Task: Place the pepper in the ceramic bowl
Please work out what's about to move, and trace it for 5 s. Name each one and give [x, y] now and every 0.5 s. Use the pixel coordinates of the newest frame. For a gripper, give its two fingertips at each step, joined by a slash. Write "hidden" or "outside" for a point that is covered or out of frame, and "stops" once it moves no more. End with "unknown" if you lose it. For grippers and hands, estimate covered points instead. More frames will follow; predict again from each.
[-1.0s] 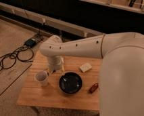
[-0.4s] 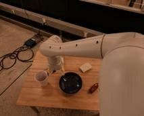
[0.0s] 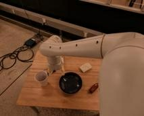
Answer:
dark red pepper: [94, 88] [94, 88] [94, 88] [94, 88] [94, 88] [94, 88] [94, 88] [94, 88] [94, 88] [93, 86] [92, 80]
robot's right gripper: [51, 76]/[65, 75] [51, 76]/[65, 75] [51, 76]/[65, 75] [58, 74]/[72, 75] [72, 74]/[84, 77] [80, 77]/[92, 83] [83, 80]/[94, 87] [87, 83]/[98, 91] [89, 85]/[100, 92] [92, 87]/[98, 91] [95, 81]/[96, 82]

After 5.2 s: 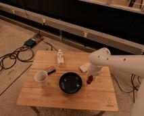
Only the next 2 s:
dark red pepper: [91, 78] [83, 79] [75, 79] [72, 79] [70, 82]
robot's right gripper: [91, 79]/[92, 79] [78, 77]/[79, 78] [73, 79]/[75, 79] [68, 78]/[78, 80] [65, 78]/[80, 80]

